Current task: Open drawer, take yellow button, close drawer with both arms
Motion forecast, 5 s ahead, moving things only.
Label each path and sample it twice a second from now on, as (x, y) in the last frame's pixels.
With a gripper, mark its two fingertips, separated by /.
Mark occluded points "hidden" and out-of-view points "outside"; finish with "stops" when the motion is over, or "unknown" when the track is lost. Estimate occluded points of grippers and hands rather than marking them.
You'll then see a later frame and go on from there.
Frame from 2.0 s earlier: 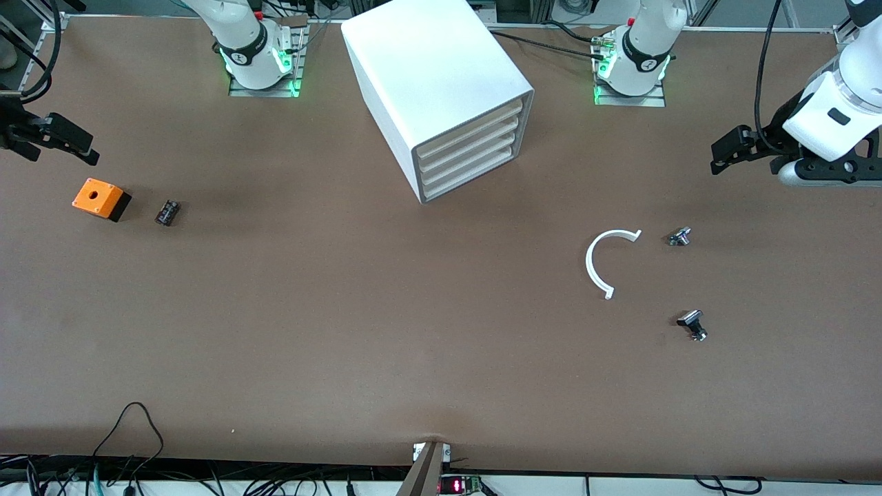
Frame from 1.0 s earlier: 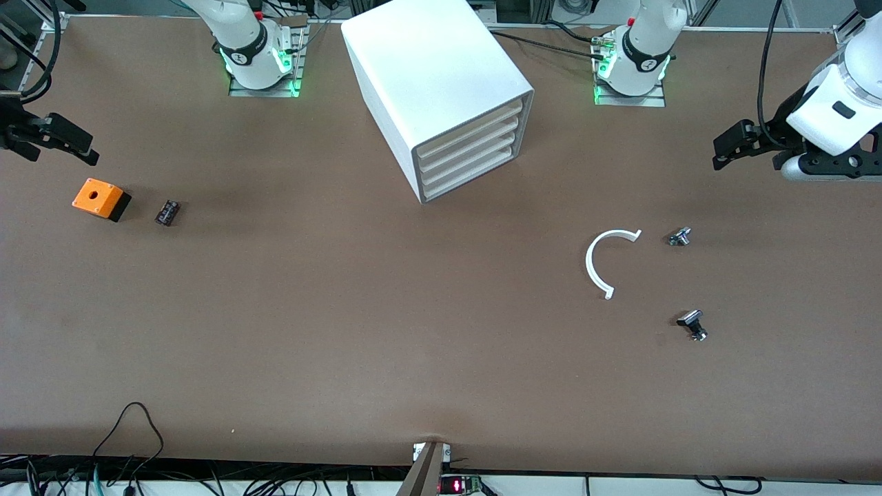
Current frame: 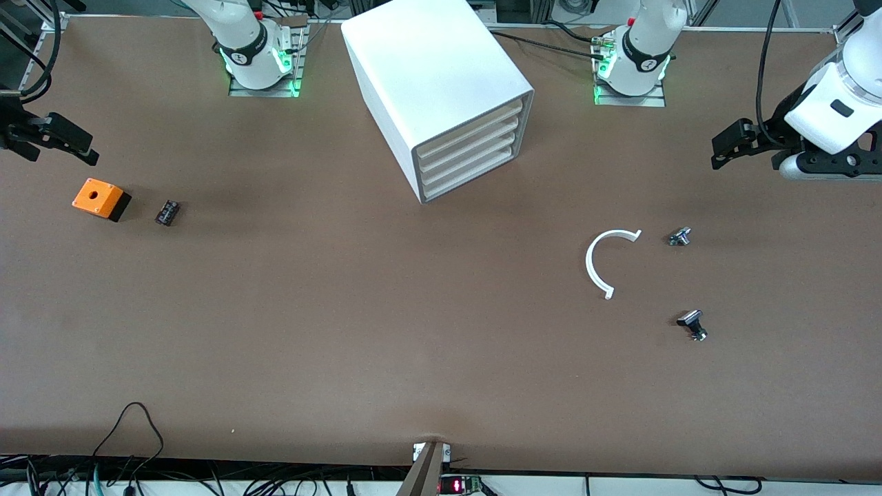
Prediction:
robot's left gripper: (715, 164)/(770, 165) (713, 165)/(768, 165) (707, 181)/(760, 181) (683, 185)/(731, 186) (645, 158)/(678, 170) (588, 144)/(610, 160) (538, 139)/(553, 159) (509, 130)/(524, 149) (492, 121)/(511, 139) (489, 112)/(509, 131) (492, 114)/(501, 124)
robot's right gripper: (39, 156)/(93, 161) (41, 159)/(95, 164) (48, 167)/(101, 172) (95, 193)/(146, 194) (112, 216)/(161, 201) (137, 235)/(173, 198) (134, 248)/(163, 206) (135, 252)/(166, 208) (194, 252)/(211, 205) (203, 247)/(212, 200) (201, 268)/(206, 221)

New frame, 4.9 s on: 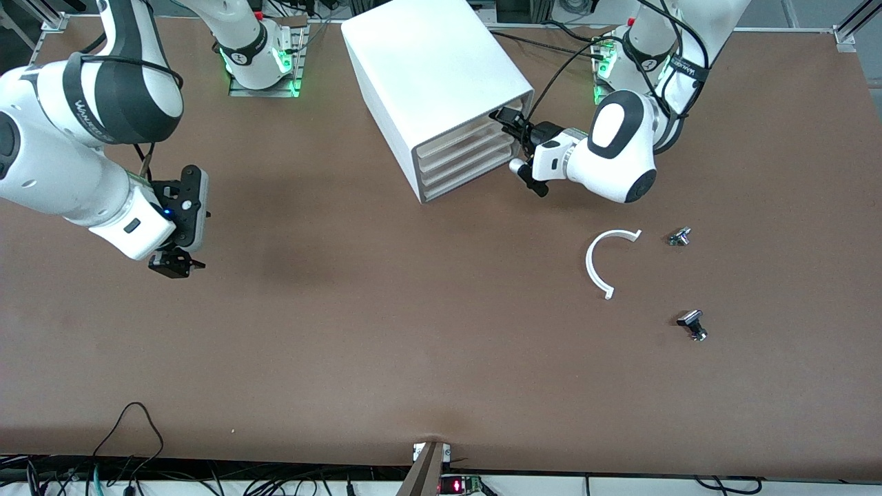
white cabinet drawer: (440, 79) (440, 79) (440, 79) (447, 90) (460, 109) (472, 127) stops
robot's left gripper: (491, 113)/(503, 127) (488, 113)/(497, 123) (488, 115)/(492, 120) (502, 132)/(506, 137) (529, 163)/(533, 168) (539, 181)/(554, 197) (609, 206)/(636, 228) (692, 179)/(738, 206) (715, 168)/(769, 190) stops
robot's right gripper: (198, 265)/(203, 218) (201, 276)/(208, 228) (213, 280)/(218, 233) (217, 282)/(223, 235) (262, 282)/(262, 236) (338, 253)/(325, 210) (401, 228)/(387, 185) (445, 209)/(431, 168) (466, 194)/(454, 154) (476, 185)/(465, 147) (474, 190)/(466, 152)

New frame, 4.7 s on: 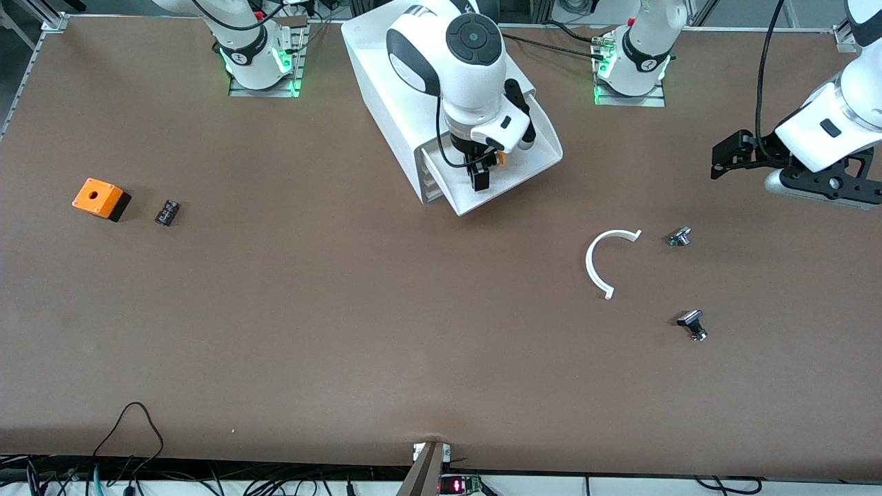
yellow push button with black body: (484, 161) hidden hidden (489, 169) (487, 167) (443, 187) (378, 234) (311, 263) hidden hidden hidden
robot's left gripper: (714, 174)/(769, 185) (714, 175)/(769, 185) (715, 175)/(770, 186) (716, 176)/(771, 186) (718, 177)/(773, 186) (718, 177)/(773, 187) (719, 178)/(774, 187) (715, 185)/(768, 194) (692, 198)/(739, 206) (630, 224)/(672, 219) (563, 225)/(601, 213)
robot's right gripper: (475, 186)/(465, 148) (476, 192)/(468, 154) (476, 190)/(469, 158) (479, 184)/(475, 167) (476, 181)/(472, 165) (431, 197)/(431, 179) (358, 242)/(366, 224) (275, 274)/(289, 259) (229, 276)/(248, 268) (212, 257)/(230, 255) (196, 246)/(212, 245)

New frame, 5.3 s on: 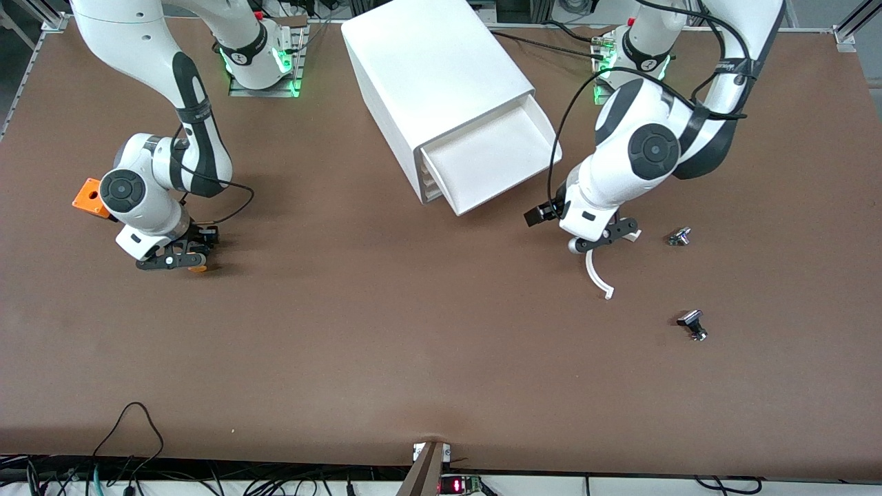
white cabinet drawer: (475, 132) (475, 132) (460, 109) (452, 97) (447, 89) (441, 81) stops
robot's left gripper: (531, 220)/(567, 205) (511, 200)/(546, 186) (494, 174)/(530, 162) (482, 154)/(519, 149) (475, 140)/(513, 144) (508, 175)/(545, 173) (577, 209)/(619, 204) (690, 182)/(738, 171) (711, 173)/(759, 162) (729, 185)/(780, 179) (728, 185)/(780, 180)
robot's right gripper: (184, 246)/(209, 244) (171, 246)/(211, 244) (148, 246)/(193, 242) (113, 238)/(161, 234) (90, 224)/(142, 217) (65, 186)/(119, 184) (45, 175)/(102, 179) (26, 177)/(86, 181) (37, 168)/(94, 171) (47, 173)/(103, 176) (53, 176)/(108, 179)

